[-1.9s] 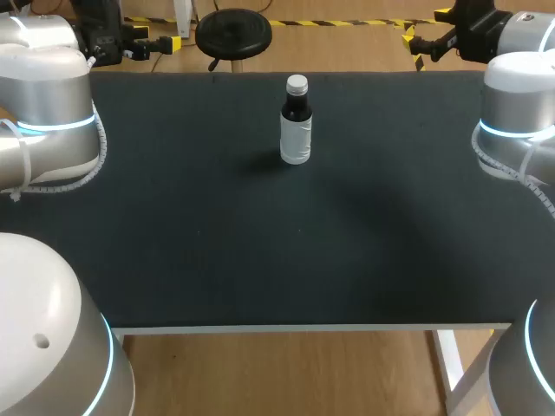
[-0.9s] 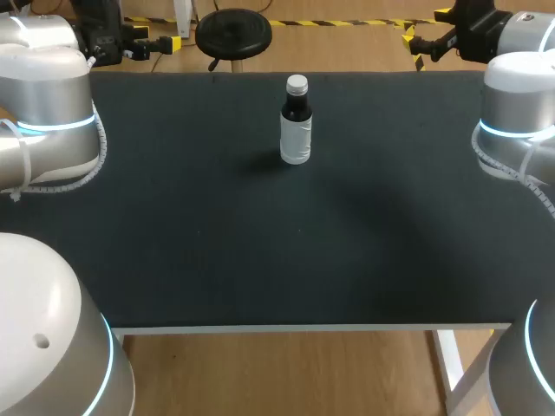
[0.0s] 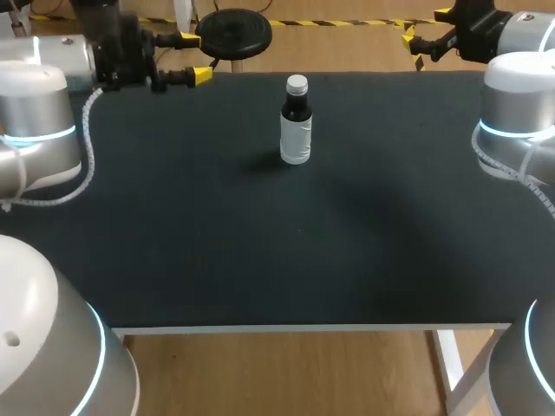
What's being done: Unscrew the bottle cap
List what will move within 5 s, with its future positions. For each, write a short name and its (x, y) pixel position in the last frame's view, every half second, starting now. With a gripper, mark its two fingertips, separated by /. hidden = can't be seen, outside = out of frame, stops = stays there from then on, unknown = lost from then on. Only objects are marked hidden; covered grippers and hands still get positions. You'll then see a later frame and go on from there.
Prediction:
robot's left gripper: (200, 40)/(211, 67) (230, 66)/(230, 95) (259, 76)/(252, 101) (278, 81)/(266, 106) (290, 86)/(277, 110) (297, 85)/(284, 109) (306, 87)/(292, 111) (309, 87)/(295, 111) (312, 87)/(297, 111) (309, 92)/(300, 106) (305, 89)/(298, 100)

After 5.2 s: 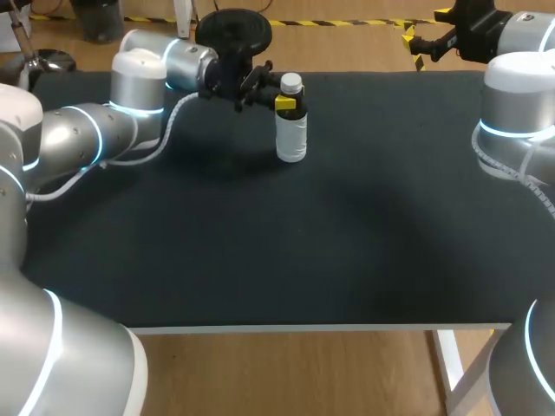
robot's right gripper: (403, 38)/(431, 16) (403, 38)/(431, 16) (403, 38)/(431, 16) (385, 36)/(412, 14) (328, 53)/(352, 30) (288, 70)/(313, 47) (272, 81)/(298, 61) (266, 87)/(291, 68) (265, 84)/(290, 65) (267, 81)/(286, 67) (271, 78)/(281, 70)

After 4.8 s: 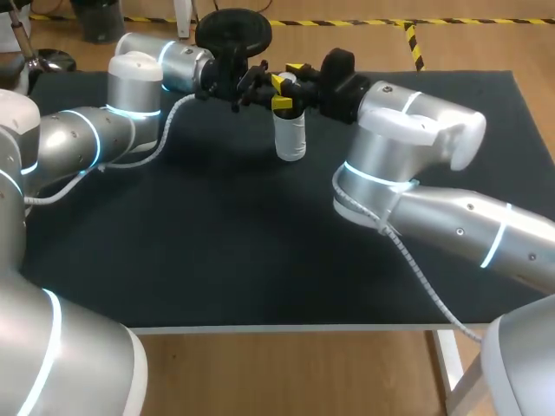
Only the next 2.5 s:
robot's right gripper: (271, 78)/(282, 70) (270, 78)/(279, 69) (275, 79)/(280, 69) (275, 84)/(274, 74) (279, 83)/(273, 74) (282, 71)/(273, 62)

